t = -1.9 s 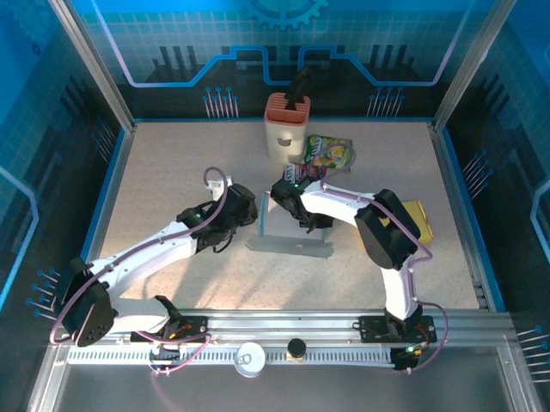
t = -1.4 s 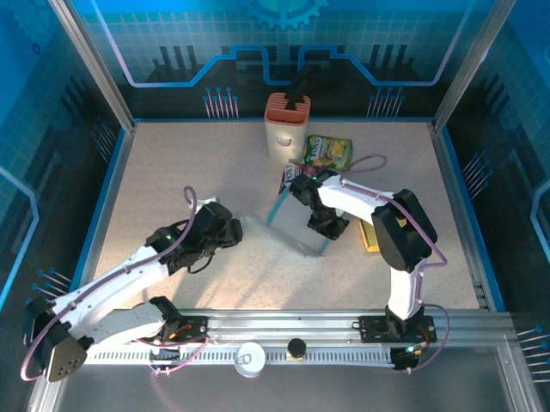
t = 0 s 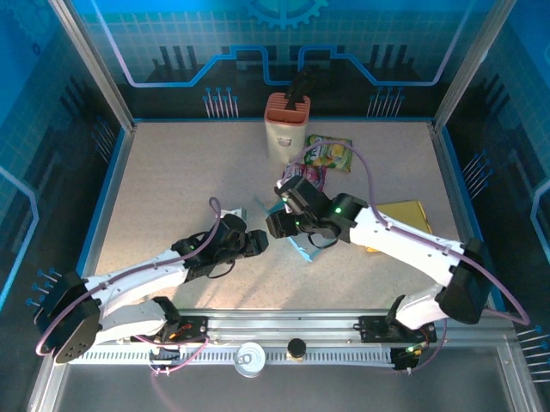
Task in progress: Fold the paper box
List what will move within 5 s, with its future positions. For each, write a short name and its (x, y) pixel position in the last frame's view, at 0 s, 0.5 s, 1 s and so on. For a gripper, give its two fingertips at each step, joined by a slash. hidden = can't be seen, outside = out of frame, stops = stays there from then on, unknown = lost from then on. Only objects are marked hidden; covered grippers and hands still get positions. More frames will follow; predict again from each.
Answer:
blue paper box: (299, 225) (297, 228) (294, 232) (296, 234) (304, 234) (306, 233) (304, 233) (298, 228) (294, 219) stops
robot's left gripper: (249, 242)/(265, 239) (244, 241)/(259, 238) (236, 241)/(252, 238) (234, 245)/(251, 245) (245, 248)/(261, 250) (257, 244)/(269, 247) (264, 239)/(264, 239) (254, 223)/(254, 223) (253, 217)/(253, 217) stops
robot's right gripper: (274, 224)/(291, 217) (274, 219)/(274, 219) (280, 202)/(280, 202) (299, 200)/(300, 202) (303, 177)/(319, 186) (339, 182)/(352, 186) (336, 186)/(347, 188) (329, 192)/(342, 190) (323, 198)/(338, 193) (314, 189)/(325, 184) (315, 186)/(319, 184)

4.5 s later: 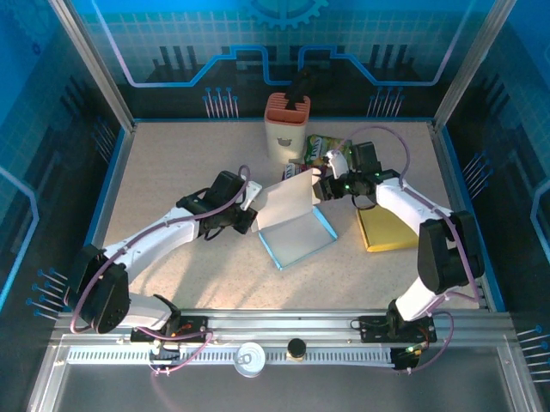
blue paper box: (292, 220) (292, 220) (290, 216) (289, 213) (290, 218) (294, 224) (294, 224) (292, 222) (297, 227) (305, 239) (305, 242)
robot's left gripper: (251, 217)/(251, 217) (251, 215)/(251, 215) (251, 211)/(251, 211) (250, 197)/(250, 197) (255, 201)/(255, 201) (261, 211)/(261, 211) (261, 209)/(262, 209) (262, 210)/(262, 210) (266, 216)/(266, 216) (273, 224)/(273, 224) (272, 226)/(272, 226)
robot's right gripper: (315, 189)/(325, 184) (315, 186)/(319, 184) (317, 185)/(317, 185) (319, 193)/(319, 193) (321, 196)/(321, 196) (324, 204)/(324, 204) (324, 206)/(324, 206) (323, 208)/(323, 208) (319, 214)/(329, 215) (323, 231)/(340, 238) (327, 233)/(340, 248)

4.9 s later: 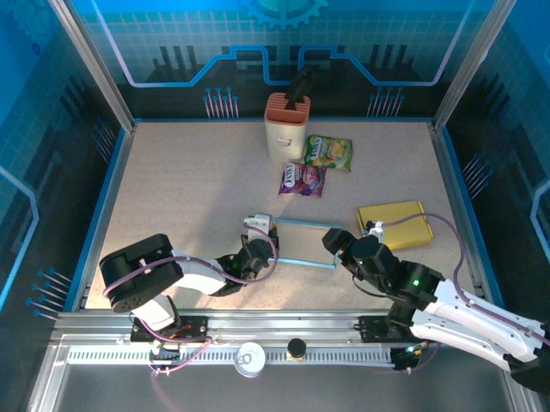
blue paper box: (305, 242) (304, 243) (304, 239) (305, 236) (304, 232) stops
robot's left gripper: (272, 225)/(272, 225) (271, 228)/(271, 228) (272, 228)/(272, 228) (269, 231)/(277, 232) (255, 235)/(273, 237) (251, 230)/(267, 225) (269, 233)/(279, 229) (271, 235)/(277, 232) (269, 239)/(276, 237) (272, 240)/(275, 239) (258, 238)/(271, 234)
robot's right gripper: (327, 235)/(342, 249) (312, 219)/(318, 233) (315, 216)/(316, 222) (314, 222)/(314, 222) (315, 227)/(315, 227) (314, 230)/(314, 230) (314, 231)/(314, 231) (313, 234)/(313, 234) (314, 240)/(314, 240) stops

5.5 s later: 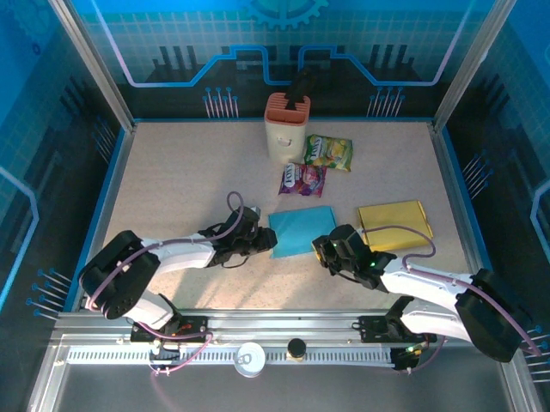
blue paper box: (304, 232) (305, 232) (305, 232) (305, 232) (305, 232) (304, 233) (301, 225) (297, 220) (297, 218) (301, 217) (303, 219)
robot's left gripper: (267, 241)/(274, 239) (269, 240)/(275, 238) (269, 240)/(275, 238) (268, 240)/(275, 238) (269, 240)/(273, 239) (270, 240)/(273, 239) (267, 235)/(268, 235) (267, 234)/(267, 234) (258, 236)/(267, 235) (279, 229)/(290, 241) (285, 230)/(294, 244)
robot's right gripper: (315, 244)/(317, 249) (340, 236)/(354, 250) (333, 227)/(349, 234) (332, 233)/(339, 235) (331, 233)/(338, 235) (326, 230)/(342, 235) (318, 227)/(332, 232) (313, 217)/(319, 221) (314, 216)/(318, 220) (317, 216)/(320, 222) (322, 216)/(325, 222)

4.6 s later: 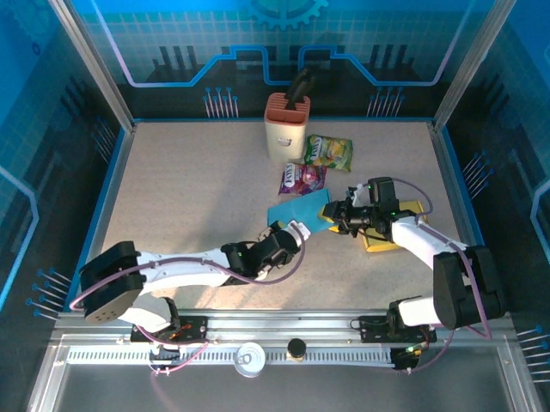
blue paper box: (302, 217) (303, 219) (303, 220) (302, 224) (302, 232) (301, 239) stops
robot's left gripper: (282, 227)/(292, 239) (282, 231)/(291, 246) (281, 228)/(288, 244) (285, 230)/(289, 238) (285, 240)/(289, 247) (285, 248)/(288, 255) (285, 244)/(288, 252) (282, 244)/(286, 252) stops
robot's right gripper: (319, 215)/(322, 221) (323, 217)/(326, 223) (323, 217)/(326, 223) (324, 219)/(326, 226) (354, 201)/(361, 212) (340, 217)/(356, 219) (328, 229)/(342, 241) (319, 232)/(329, 249) (326, 228)/(333, 245) (321, 223)/(326, 237) (323, 225)/(329, 239)

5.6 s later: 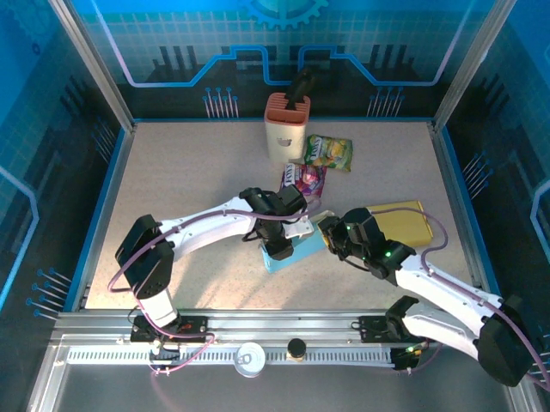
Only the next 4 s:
robot's right gripper: (320, 225)/(323, 233) (331, 214)/(340, 225) (328, 209)/(340, 211) (323, 215)/(332, 216) (324, 220)/(331, 221) stops

